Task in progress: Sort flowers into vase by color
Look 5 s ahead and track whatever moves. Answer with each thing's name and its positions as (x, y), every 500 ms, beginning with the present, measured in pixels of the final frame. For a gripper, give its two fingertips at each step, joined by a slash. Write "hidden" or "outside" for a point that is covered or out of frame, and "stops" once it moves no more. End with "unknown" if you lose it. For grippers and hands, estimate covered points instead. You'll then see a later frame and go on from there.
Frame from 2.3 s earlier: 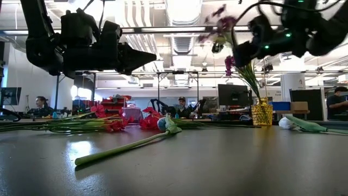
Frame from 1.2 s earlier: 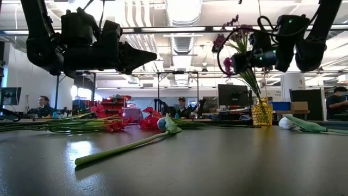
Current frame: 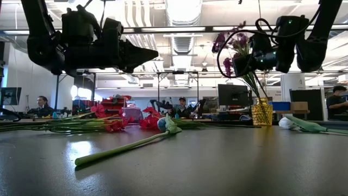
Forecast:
purple flower bunch: (246, 60) (248, 59) (249, 57) (250, 59) (251, 64) (254, 70) (256, 75) stops
left gripper: (158, 52)/(158, 55) (158, 53)/(158, 56) (158, 55)/(158, 57) (158, 55)/(158, 57) (159, 53)/(159, 56) (160, 53)/(160, 56) (160, 53)/(160, 56) (160, 54)/(160, 57) (159, 58)/(159, 61) (153, 63)/(153, 65) (148, 66)/(148, 68)
right gripper: (246, 66)/(249, 66) (248, 64)/(251, 64) (250, 62)/(254, 62) (251, 64)/(254, 64) (251, 69)/(255, 69) (250, 77)/(256, 77) (248, 86)/(258, 85) (244, 85)/(256, 85) (240, 83)/(250, 84) (219, 88)/(224, 90) (197, 88)/(201, 90)

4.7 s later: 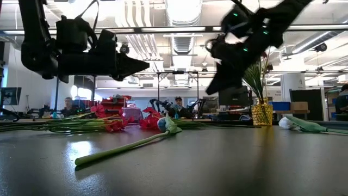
purple tulip: (186, 124) (186, 124) (186, 124) (186, 124) (185, 119) (182, 94) (181, 54) (221, 26) (245, 20) (251, 25) (256, 37)
left gripper: (150, 64)/(150, 66) (147, 66)/(147, 69) (145, 71)/(145, 73) stops
right gripper: (206, 91)/(209, 94) (191, 85)/(196, 87) (178, 98)/(182, 99) (181, 116)/(186, 117) (181, 118)/(184, 118) (175, 95)/(178, 95) (175, 54)/(178, 55) (215, 13)/(219, 13) (239, 5)/(242, 5) (247, 11)/(250, 11) (254, 27)/(257, 27)

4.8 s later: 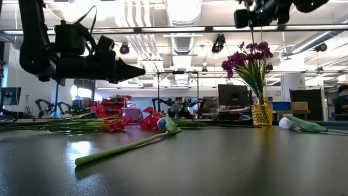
purple tulip: (252, 35) (263, 40) (264, 48) (265, 42) (264, 49) (263, 56) (257, 71) (255, 77) stops
left gripper: (145, 70)/(145, 73) (145, 70)/(145, 73) (146, 69)/(146, 72) (146, 69)/(146, 71) (146, 69)/(146, 71) (146, 69)/(146, 71) (146, 69)/(146, 71) (146, 69)/(146, 71) (148, 68)/(148, 71) (150, 68)/(150, 70) (148, 78)/(148, 80)
right gripper: (250, 24)/(253, 24) (261, 30)/(264, 30) (261, 40)/(265, 40) (263, 34)/(267, 34) (263, 41)/(267, 41) (262, 47)/(265, 47) (252, 58)/(258, 58) (246, 54)/(261, 54) (248, 43)/(261, 43) (250, 32)/(261, 31) (245, 39)/(252, 40)

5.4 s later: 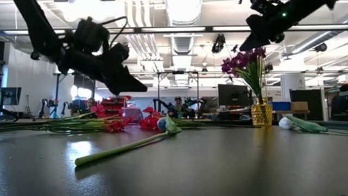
red flower bunch: (68, 124) (68, 124) (68, 124) (68, 124) (68, 124) (71, 124) (90, 102) (115, 75) (139, 50) (142, 48) (144, 56)
left gripper: (147, 88)/(146, 90) (98, 90)/(96, 91) (50, 97)/(46, 97) (34, 111)/(29, 113) (32, 124)/(18, 123) (39, 132)/(29, 132) (67, 112)/(61, 112) (102, 85)/(98, 85) (137, 64)/(133, 65) (140, 59)/(136, 60) (142, 66)/(137, 67)
right gripper: (239, 49)/(243, 51) (236, 52)/(238, 53) (235, 53)/(238, 56) (235, 53)/(237, 56) (235, 55)/(237, 57) (235, 56)/(238, 58) (236, 57)/(238, 59) (236, 58)/(238, 60) (236, 58)/(238, 60) (236, 59)/(238, 61) (238, 61)/(240, 63)

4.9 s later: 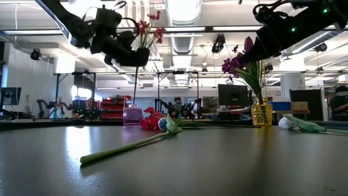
red flower bunch: (144, 54) (148, 65) (144, 73) (148, 78) stops
white tulip: (318, 127) (318, 127) (318, 127) (318, 127) (318, 127) (318, 127) (317, 127) (315, 127) (295, 114) (275, 116) (266, 128)
left gripper: (141, 64)/(137, 65) (144, 76)/(139, 77) (138, 84)/(133, 84) (142, 83)/(132, 82) (135, 76)/(125, 75) (130, 70)/(123, 71) (132, 70)/(126, 74) (134, 74)/(128, 78) (136, 66)/(133, 73) (146, 57)/(146, 66) (156, 53)/(157, 62)
right gripper: (238, 60)/(240, 63) (238, 62)/(240, 64) (238, 62)/(240, 64) (237, 60)/(240, 62) (242, 65)/(245, 66) (274, 90)/(281, 91) (296, 113)/(304, 111) (302, 127)/(311, 123) (279, 109)/(282, 109) (246, 83)/(253, 83) (232, 83)/(242, 81)

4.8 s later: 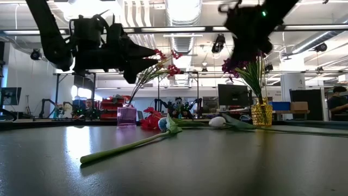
white tulip: (266, 128) (266, 128) (264, 128) (241, 114) (192, 55) (180, 32) (179, 29) (177, 29) (159, 37) (138, 46) (128, 58)
left gripper: (156, 52)/(158, 62) (155, 55)/(157, 64) (155, 56)/(156, 65) (151, 51)/(152, 58) (149, 31)/(151, 37) (171, 22)/(173, 31) (181, 19)/(184, 25) (180, 23)/(182, 25) (162, 32)/(162, 35) (141, 43)/(141, 46) (131, 56)/(130, 58)
right gripper: (227, 69)/(238, 68) (240, 110)/(249, 107) (244, 129)/(249, 127) (219, 107)/(222, 108) (184, 44)/(186, 46) (175, 14)/(176, 17) (174, 9)/(175, 12) (178, 10)/(180, 13) (181, 13)/(184, 17) (183, 17)/(188, 21) (184, 19)/(190, 23)

